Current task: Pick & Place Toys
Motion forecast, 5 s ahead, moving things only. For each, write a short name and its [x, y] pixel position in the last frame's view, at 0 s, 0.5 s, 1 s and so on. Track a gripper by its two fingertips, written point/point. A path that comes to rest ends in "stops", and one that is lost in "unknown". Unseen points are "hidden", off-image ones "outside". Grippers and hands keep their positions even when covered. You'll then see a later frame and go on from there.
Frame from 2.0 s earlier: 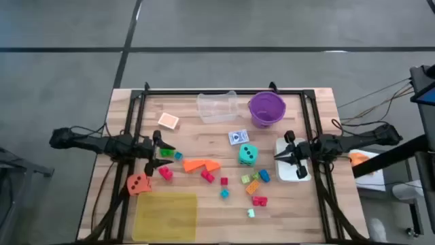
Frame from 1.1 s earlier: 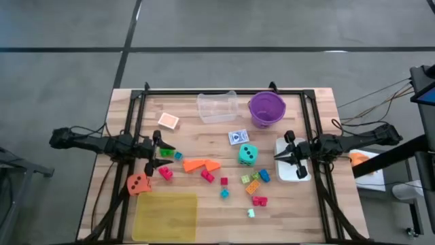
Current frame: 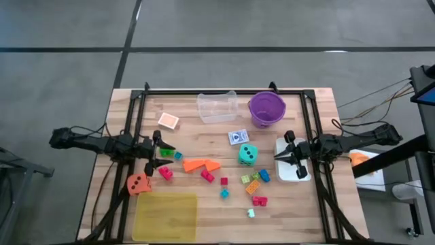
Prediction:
robot's left gripper: [176, 150]/[173, 162] [176, 150]/[173, 162] [172, 139]/[169, 151] [171, 142]/[167, 154] [171, 143]/[167, 154] [171, 144]/[166, 154] [172, 142]/[168, 153] [173, 146]/[169, 158] [173, 149]/[169, 160] stops
robot's right gripper: [274, 160]/[274, 158] [274, 159]/[274, 158] [278, 154]/[277, 153] [275, 154]/[275, 153] [272, 153]/[271, 152] [266, 151]/[265, 150] [255, 151]/[255, 148] [249, 160]/[249, 143] [246, 159]/[246, 141] [247, 159]/[249, 142] [248, 159]/[250, 144]

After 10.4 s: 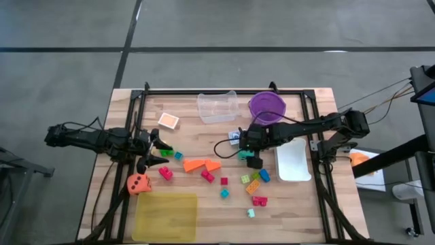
teal foam die: [247, 150] [247, 150] [246, 150] [247, 150] [247, 147] [247, 148] [247, 149] [247, 148] [251, 146] [260, 143] [276, 143]
robot's right gripper: [247, 158]/[248, 142] [247, 158]/[248, 141] [244, 157]/[246, 140] [246, 157]/[248, 140] [246, 155]/[249, 139] [246, 154]/[248, 142] [246, 155]/[248, 142] [247, 153]/[249, 140] [249, 154]/[251, 141] [257, 152]/[261, 140] [276, 145]/[288, 138]

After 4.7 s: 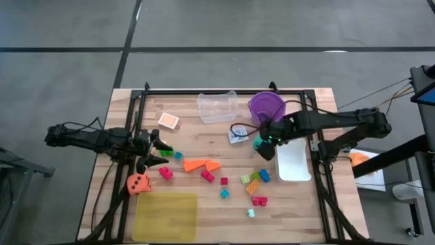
teal foam die: [264, 142] [283, 144] [290, 146] [292, 149] [290, 148] stops
robot's right gripper: [263, 148]/[271, 138] [280, 144]/[293, 139] [289, 153]/[303, 149] [289, 150]/[302, 147] [286, 150]/[299, 148] [285, 152]/[298, 149] [284, 152]/[297, 150] stops

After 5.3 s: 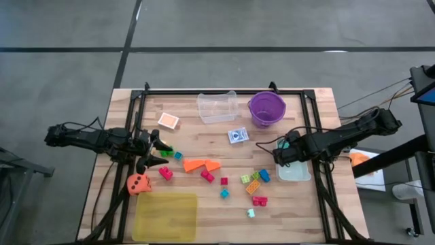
robot's right gripper: [282, 155]/[298, 151] [282, 153]/[298, 149] [282, 154]/[298, 150] [283, 155]/[299, 152] [283, 154]/[299, 152] [281, 155]/[297, 153] [276, 156]/[291, 153] [276, 155]/[293, 153] [278, 153]/[295, 151] [267, 155]/[284, 151] [247, 160]/[256, 144]

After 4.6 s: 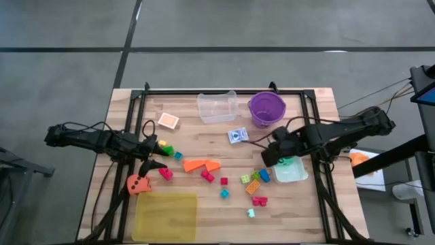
orange toy brick: [253, 186] [253, 186] hidden hidden [253, 186] [253, 186] hidden hidden hidden hidden [270, 186]
robot's left gripper: [169, 156]/[167, 167] [169, 156]/[167, 167] [169, 156]/[167, 167] [169, 156]/[167, 167] [169, 156]/[167, 167] [172, 152]/[171, 160] [172, 152]/[171, 158] [173, 146]/[173, 151] [173, 144]/[173, 147] stops
robot's right gripper: [266, 157]/[281, 149] [243, 163]/[250, 145] [245, 180]/[248, 161] [244, 178]/[245, 170] [241, 183]/[243, 169] [245, 183]/[246, 167] [246, 184]/[244, 168] [244, 184]/[243, 169] [244, 184]/[242, 168] [243, 186]/[241, 170] [247, 187]/[245, 178]

